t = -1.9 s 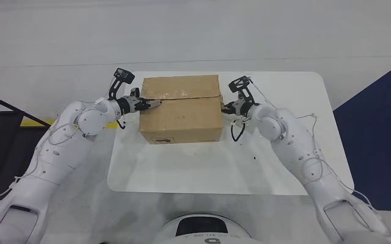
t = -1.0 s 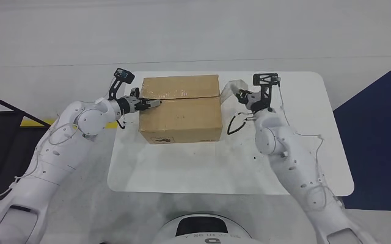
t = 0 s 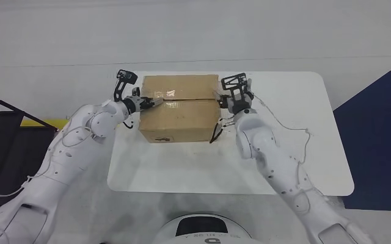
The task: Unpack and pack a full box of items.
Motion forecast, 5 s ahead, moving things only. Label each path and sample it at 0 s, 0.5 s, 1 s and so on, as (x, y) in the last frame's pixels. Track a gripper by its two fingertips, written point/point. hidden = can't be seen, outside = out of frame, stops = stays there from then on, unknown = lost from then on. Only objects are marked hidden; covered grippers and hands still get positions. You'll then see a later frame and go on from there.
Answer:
clear packing tape strip: (224, 91) (202, 92) (195, 95) (195, 95) (195, 97) (195, 100) (195, 102) (196, 104) (196, 104) (195, 102) (194, 100)
robot's left gripper: (138, 92)/(164, 99) (133, 92)/(159, 99) (129, 89)/(155, 95) (126, 86)/(154, 93) (126, 79)/(155, 88) (126, 79)/(156, 89) (136, 82)/(165, 95) (163, 85)/(188, 110) (165, 79)/(188, 108) (125, 58)/(155, 85) (157, 87)/(183, 110)
robot's right gripper: (211, 92)/(249, 82) (179, 93)/(213, 75) (180, 87)/(214, 71) (196, 93)/(222, 83) (209, 84)/(221, 90) (211, 81)/(219, 88) (205, 82)/(213, 92) stops

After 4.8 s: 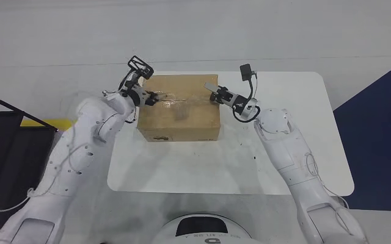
brown cardboard box: (179, 108) (177, 101) (176, 95) stops
clear packing tape strip: (195, 102) (191, 97) (189, 93) (189, 92) (189, 91) (188, 90) (188, 90) (190, 91) (194, 92) stops
robot's left gripper: (135, 73)/(166, 95) (167, 97)/(188, 125) (147, 83)/(174, 110) (146, 85)/(173, 110) (151, 77)/(178, 103) (137, 64)/(163, 85) (104, 64)/(104, 64) (100, 83)/(127, 86) (129, 89)/(151, 108) (114, 78)/(140, 93) (97, 83)/(128, 81)

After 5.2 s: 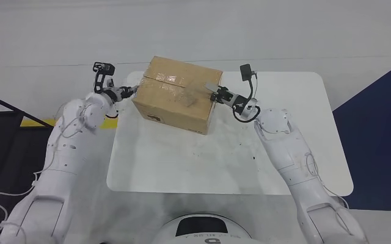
brown cardboard box: (178, 95) (183, 97) (192, 99) stops
clear packing tape strip: (196, 93) (202, 96) (206, 96) (207, 95) (206, 96) (205, 94) (204, 93) (204, 93) (215, 89) (224, 82) (220, 77)
robot's left gripper: (110, 83)/(140, 87) (122, 85)/(149, 93) (135, 90)/(160, 101) (136, 91)/(161, 102) (134, 93)/(160, 104) stops
robot's right gripper: (204, 83)/(212, 92) (203, 83)/(213, 92) (201, 83)/(212, 92) (183, 87)/(195, 94) (178, 85)/(183, 86) (183, 80)/(194, 76) (194, 78)/(218, 73) (201, 101)/(231, 78) (209, 90)/(239, 70) (220, 79)/(238, 70) (212, 63)/(230, 56)

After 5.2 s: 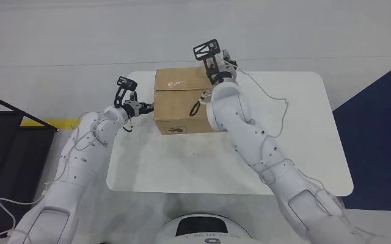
clear packing tape strip: (217, 74) (209, 76) (197, 80) (195, 78) (194, 81) stops
robot's left gripper: (135, 95)/(161, 104) (135, 95)/(161, 104) (135, 95)/(161, 104) (135, 95)/(161, 104) (135, 95)/(161, 104) (135, 95)/(161, 104) (135, 95)/(161, 104) (135, 95)/(161, 104) (135, 95)/(161, 104) (135, 95)/(161, 104) (128, 81)/(155, 90)
robot's right gripper: (210, 60)/(229, 52) (194, 56)/(211, 48) (149, 75)/(164, 67) (104, 72)/(143, 52) (115, 64)/(156, 48) (216, 70)/(236, 83) (243, 73)/(251, 89) (229, 60)/(238, 76) (222, 60)/(230, 78) (222, 64)/(226, 83) (220, 64)/(224, 83)

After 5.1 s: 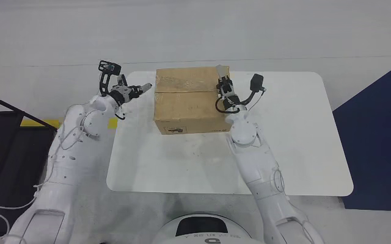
clear packing tape strip: (193, 83) (193, 83) (193, 83) (193, 83) (191, 82) (189, 85) (188, 88) (187, 90) stops
robot's left gripper: (123, 78)/(152, 85) (124, 84)/(150, 85) (144, 100)/(142, 70) (151, 92)/(152, 74) (152, 77)/(152, 77) (149, 79)/(149, 79) (146, 87)/(146, 87) (147, 93)/(147, 93) (148, 95)/(148, 95) stops
robot's right gripper: (218, 64)/(223, 83) (217, 64)/(222, 83) (218, 65)/(224, 83) (219, 68)/(226, 86) (215, 68)/(222, 85) (214, 66)/(222, 83) (214, 66)/(223, 82) (214, 67)/(223, 82) (213, 67)/(222, 83) (212, 68)/(221, 84) (225, 70)/(233, 88)

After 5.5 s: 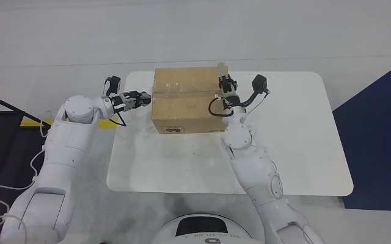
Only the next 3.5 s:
robot's left gripper: (151, 96)/(151, 95) (151, 96)/(151, 95) (151, 96)/(151, 95) (151, 96)/(151, 95) (151, 96)/(151, 95) (151, 96)/(151, 95) (140, 98)/(141, 83) (120, 98)/(117, 73)
robot's right gripper: (220, 62)/(229, 81) (207, 65)/(217, 86) (192, 67)/(202, 89) (180, 63)/(192, 85) (164, 69)/(177, 92) (144, 69)/(157, 94) (135, 58)/(147, 84) (184, 40)/(184, 62)

